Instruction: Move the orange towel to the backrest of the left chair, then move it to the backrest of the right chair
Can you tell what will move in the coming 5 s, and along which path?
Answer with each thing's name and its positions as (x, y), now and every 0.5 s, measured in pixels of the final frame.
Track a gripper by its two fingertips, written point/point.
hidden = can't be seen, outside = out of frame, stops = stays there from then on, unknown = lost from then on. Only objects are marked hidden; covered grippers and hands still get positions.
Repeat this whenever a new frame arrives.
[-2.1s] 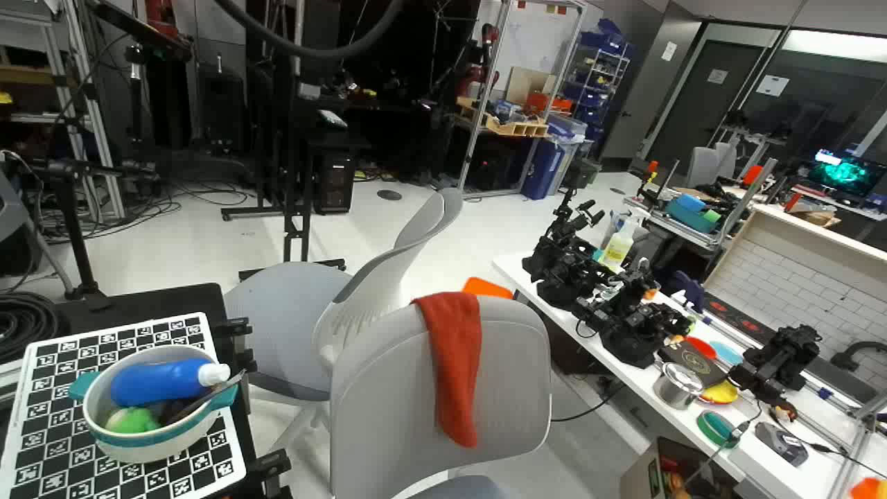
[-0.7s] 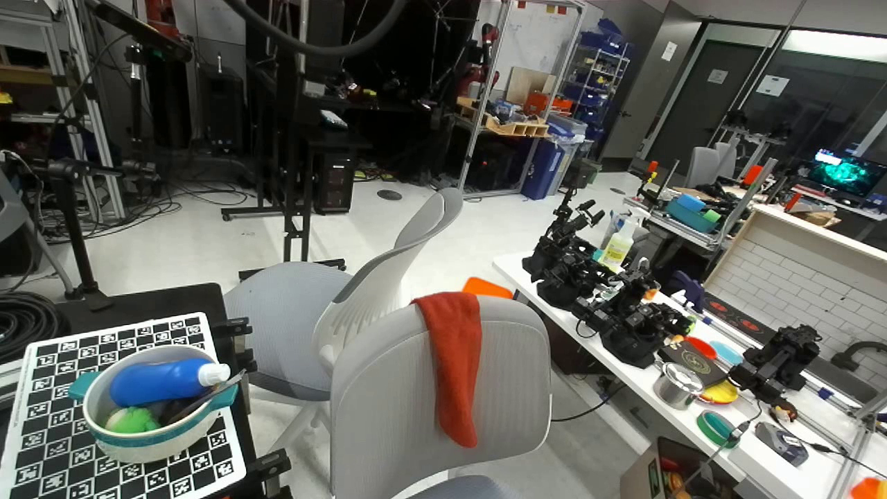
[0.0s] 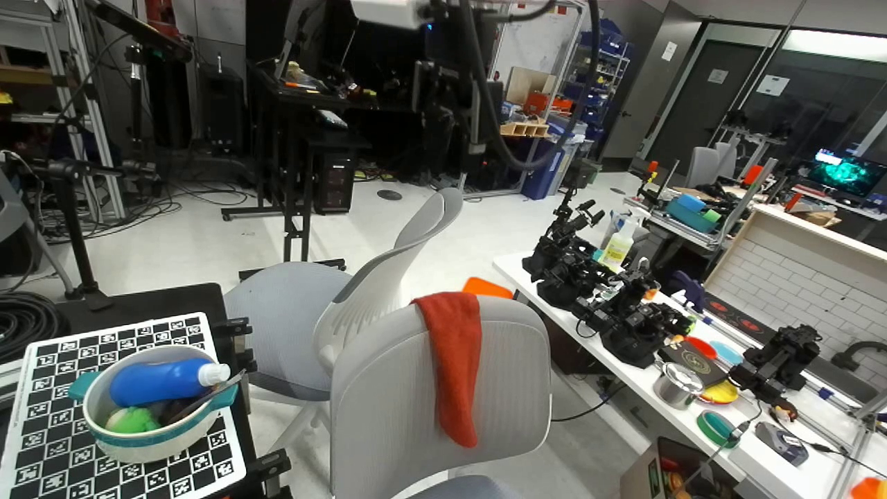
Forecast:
orange towel: (455, 358) (455, 358) (455, 358) (455, 358) (456, 357) (464, 348) (482, 291) (503, 203) (496, 158) (464, 162) (462, 190)
gripper: (469, 173)/(434, 151) (482, 246)/(462, 218) (458, 279)/(447, 252) (452, 306)/(443, 279) (454, 316)/(449, 300) (461, 301)/(459, 297) (486, 240)/(484, 238) (517, 151)/(514, 149) (513, 101)/(510, 99) (471, 125)/(469, 124) (481, 151)/(478, 150)

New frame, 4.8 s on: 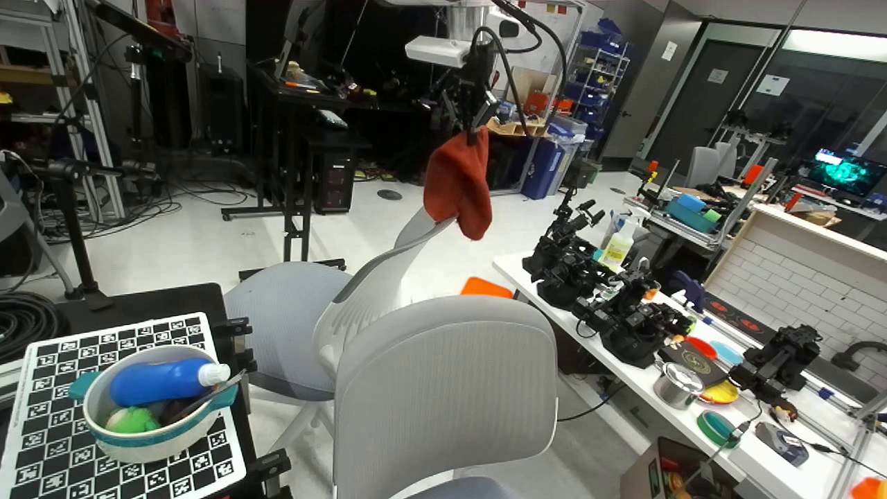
orange towel: (459, 183) (467, 199) (460, 208) (457, 207) (449, 226) (448, 234) (448, 234) (448, 234) (448, 234) (450, 237) (453, 242)
gripper: (473, 145)/(470, 144) (484, 161)/(481, 160) (468, 171)/(466, 170) (456, 170)/(454, 169) (468, 168)/(450, 163) (487, 164)/(457, 155) (489, 166)/(459, 157) (480, 173)/(451, 163) (476, 188)/(446, 177) (471, 204)/(444, 194) (446, 196)/(438, 194)

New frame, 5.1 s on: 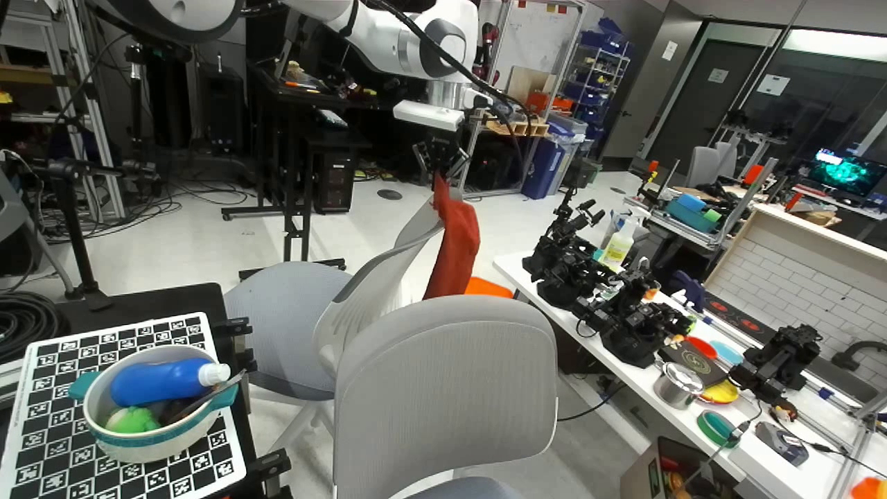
orange towel: (453, 243) (450, 241) (447, 239) (443, 237) (443, 237) (443, 237) (443, 237) (443, 237) (445, 231) (450, 216) (455, 201)
gripper: (442, 193)/(436, 191) (411, 170)/(409, 170) (406, 172)/(393, 170) (447, 155)/(415, 152) (490, 143)/(452, 139) (494, 157)/(455, 149) (501, 187)/(462, 176) (487, 208)/(450, 195) (470, 227)/(449, 218) (460, 214)/(453, 212) (465, 191)/(461, 190)

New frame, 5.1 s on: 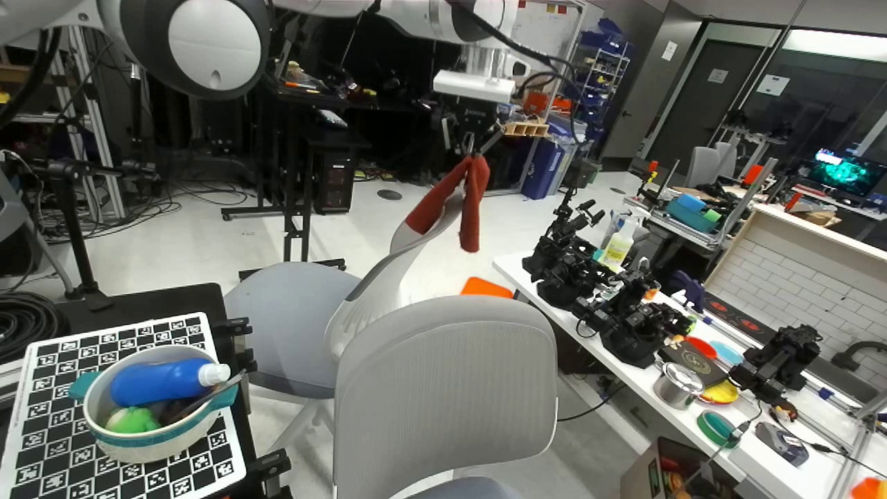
orange towel: (456, 197) (479, 162) (522, 172) (556, 194) (547, 216) (524, 224) (491, 230) (454, 247) (435, 267) (432, 288) (431, 298)
gripper: (472, 167)/(468, 166) (490, 121)/(485, 120) (543, 126)/(538, 125) (581, 148)/(575, 148) (564, 173)/(558, 172) (537, 175)/(532, 174) (500, 179)/(496, 178) (446, 195)/(442, 194) (435, 236)/(431, 233) (426, 263)/(422, 260) (423, 268)/(419, 265)

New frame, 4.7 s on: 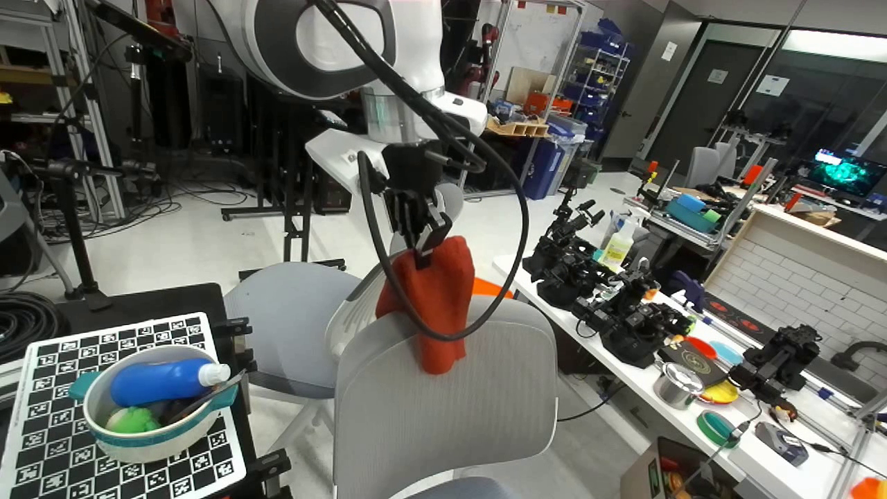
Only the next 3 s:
orange towel: (431, 298) (433, 297) (462, 287) (484, 290) (476, 296) (467, 301) (460, 305)
gripper: (423, 266)/(419, 263) (425, 266)/(421, 263) (459, 256)/(455, 253) (479, 256)/(475, 253) (468, 255)/(464, 253) (438, 255)/(435, 253) (460, 272)/(455, 267)

